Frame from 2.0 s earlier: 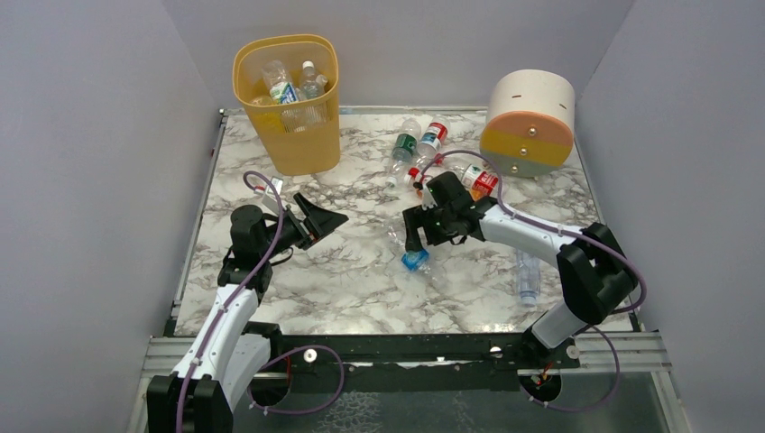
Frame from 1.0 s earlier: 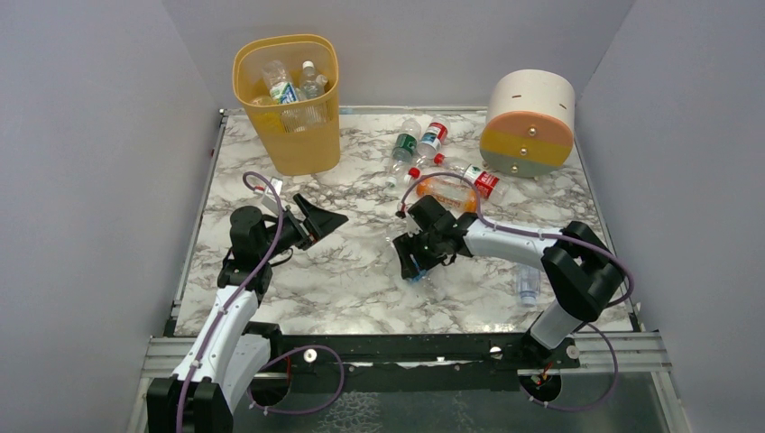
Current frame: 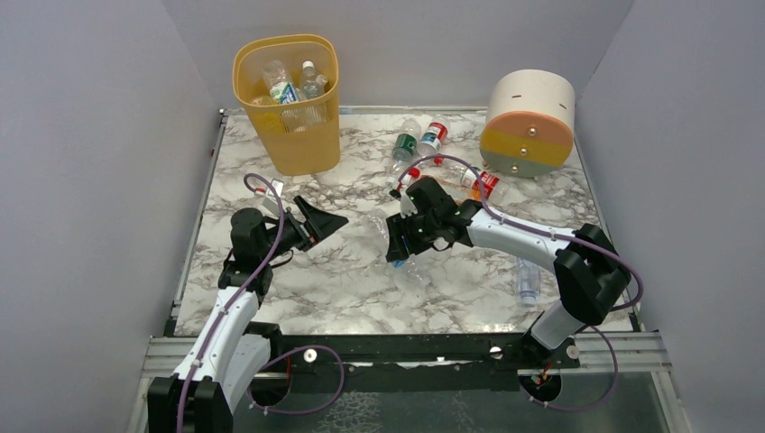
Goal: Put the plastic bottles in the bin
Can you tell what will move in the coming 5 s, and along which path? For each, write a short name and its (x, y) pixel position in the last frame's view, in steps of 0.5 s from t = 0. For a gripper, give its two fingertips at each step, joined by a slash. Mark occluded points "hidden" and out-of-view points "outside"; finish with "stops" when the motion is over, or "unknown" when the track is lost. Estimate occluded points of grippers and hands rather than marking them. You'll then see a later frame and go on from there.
clear bottle with blue label: (399, 249) (398, 249) (396, 249) (386, 245) (371, 235) (360, 231) (356, 231) (355, 229) (352, 219) (330, 145) (300, 47)
left gripper: (349, 220)/(298, 196) (349, 220)/(298, 196) (349, 220)/(298, 196) (348, 215)/(296, 192) (348, 211)/(296, 190) (349, 208)/(297, 189) (351, 208)/(299, 190) (353, 209)/(303, 191) (354, 201)/(306, 182) (327, 125)/(275, 111) (291, 24)/(232, 16)
right gripper: (388, 261)/(410, 252) (387, 261)/(409, 252) (386, 261)/(407, 252) (377, 256)/(400, 249) (360, 244)/(386, 240) (348, 241)/(377, 236) (345, 242)/(374, 236) (344, 245)/(374, 237) (355, 240)/(386, 240) (375, 237)/(404, 243) (397, 234)/(423, 246)

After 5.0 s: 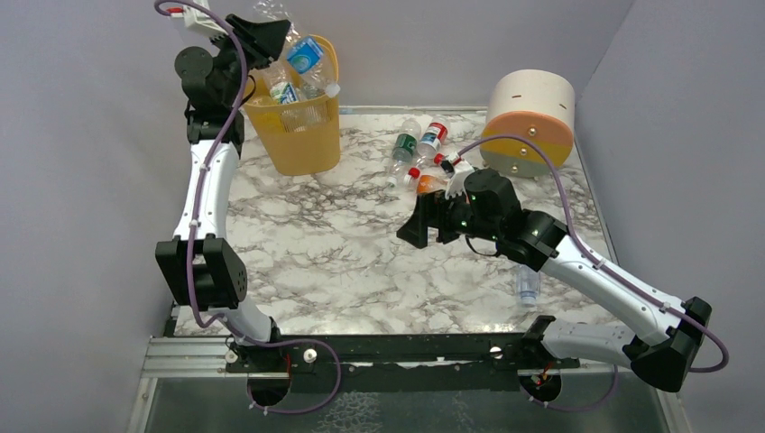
clear bottle with blue label: (300, 47) (273, 42) (285, 62) (299, 77) stops
slim clear bottle: (527, 270) (527, 270) (527, 270) (527, 270) (527, 270) (527, 270) (527, 270) (527, 270) (525, 271) (513, 274) (482, 276)
left gripper: (290, 23)/(232, 16) (265, 21)/(221, 19) (285, 44)/(243, 35) (308, 63)/(265, 42) (297, 49)/(251, 23) (300, 87)/(252, 58) (312, 120)/(263, 91) (322, 141)/(273, 113) (323, 144)/(273, 115) (325, 151)/(272, 121) (331, 185)/(283, 154)
right gripper: (397, 234)/(423, 246) (395, 241)/(421, 252) (393, 240)/(419, 252) (390, 236)/(416, 247) (392, 220)/(414, 230) (440, 206)/(463, 215) (477, 209)/(506, 225) (499, 217)/(541, 244) (498, 234)/(540, 254) (492, 242)/(526, 255) (470, 245)/(499, 255)

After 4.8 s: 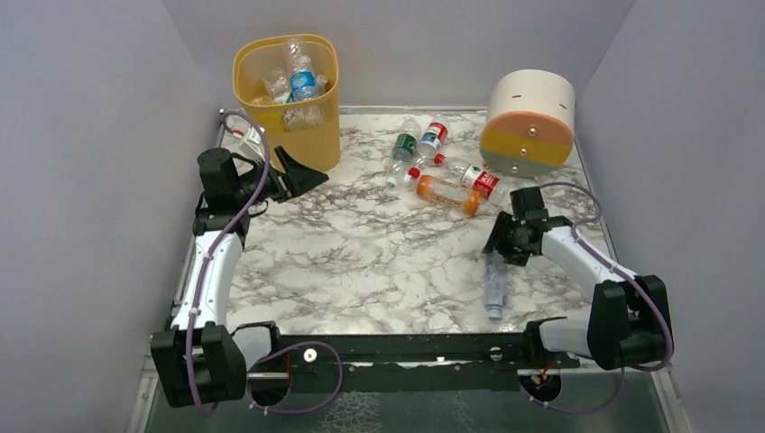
slim clear bottle: (495, 282) (456, 265) (431, 259) (408, 239) (395, 232) (388, 233) (381, 236) (375, 239) stops
left gripper: (329, 178)/(279, 147) (337, 199)/(293, 168) (348, 206)/(308, 173) (361, 217)/(323, 181) (373, 225)/(339, 188) (379, 227)/(347, 190) (384, 226)/(352, 190) stops
right gripper: (484, 251)/(513, 262) (442, 234)/(472, 242) (416, 229)/(447, 236) (393, 208)/(423, 217) (380, 199)/(409, 208) (373, 198)/(402, 208) (368, 200)/(395, 211) (363, 201)/(390, 213) (363, 198)/(393, 215) (372, 195)/(400, 210) (396, 196)/(426, 209)

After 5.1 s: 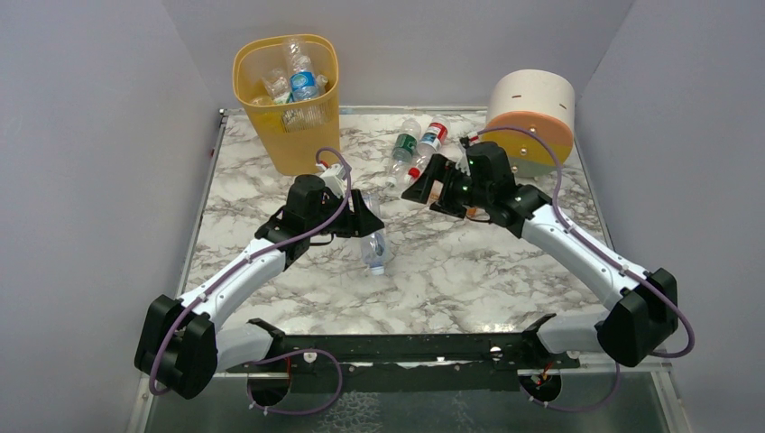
slim clear bottle: (374, 236) (374, 234) (379, 214) (346, 114) (297, 46) (268, 52) (273, 82) (276, 92) stops
left gripper: (385, 225)/(357, 189) (385, 224)/(358, 188) (391, 203)/(361, 167) (356, 103)/(317, 74) (296, 27)/(250, 8) (267, 32)/(225, 15) (277, 66)/(242, 49) (284, 62)/(248, 43) (279, 45)/(235, 24) (345, 143)/(305, 113) (368, 180)/(330, 147)
right gripper: (402, 196)/(432, 209) (410, 210)/(441, 222) (414, 215)/(445, 227) (417, 221)/(445, 232) (418, 229)/(446, 239) (416, 230)/(442, 242) (415, 231)/(440, 242) (414, 226)/(440, 237) (418, 200)/(448, 209) (433, 185)/(460, 192) (436, 188)/(462, 193)

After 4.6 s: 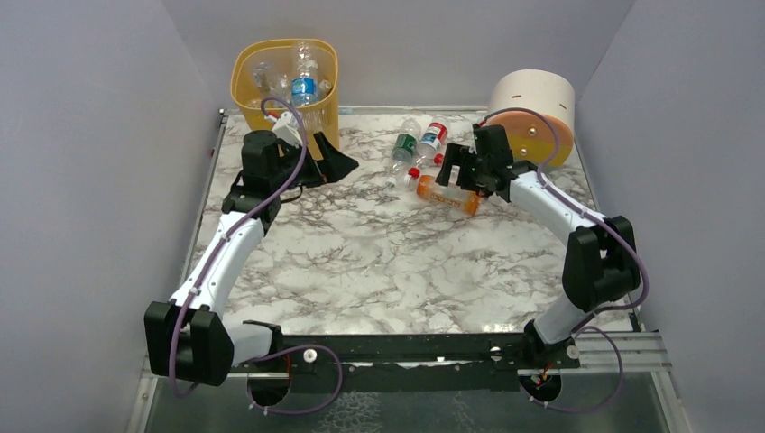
orange bottle: (445, 194) (444, 195) (443, 197) (443, 200) (440, 204) (433, 210) (429, 214) (428, 215) (427, 215) (419, 219) (412, 219)
left gripper: (359, 164)/(319, 132) (370, 184)/(333, 151) (377, 195)/(342, 162) (381, 202)/(347, 167) (383, 207)/(350, 172) (386, 214)/(352, 178) (387, 218)/(354, 182) (387, 220)/(355, 184) (387, 224)/(355, 188) stops
right gripper: (436, 182)/(463, 188) (435, 190)/(462, 194) (434, 194)/(460, 197) (432, 196)/(459, 199) (430, 201)/(457, 204) (425, 210)/(453, 214) (422, 214)/(451, 218) (421, 210)/(450, 214) (423, 220)/(452, 224) (420, 237)/(450, 239) (416, 238)/(445, 240)

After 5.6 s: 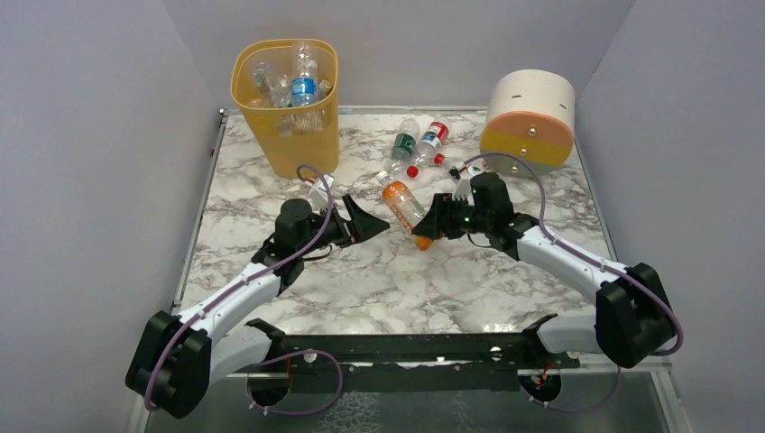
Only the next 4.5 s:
orange bottle: (406, 212) (391, 211) (381, 216) (373, 220) (367, 223) (369, 224) (369, 225) (369, 225) (371, 215) (375, 191)
left gripper: (390, 226)/(347, 195) (386, 222)/(341, 195) (381, 218)/(333, 195) (375, 216)/(326, 197) (371, 214)/(321, 199) (371, 215)/(322, 200) (371, 216)/(323, 200) (371, 217)/(324, 200) (374, 208)/(326, 189) (379, 184)/(331, 165)
right gripper: (412, 232)/(441, 236) (397, 230)/(427, 236) (387, 237)/(417, 242) (379, 242)/(410, 246) (372, 245)/(404, 249) (372, 243)/(404, 249) (377, 240)/(407, 248) (382, 239)/(410, 247) (385, 236)/(413, 246) (388, 233)/(416, 245)

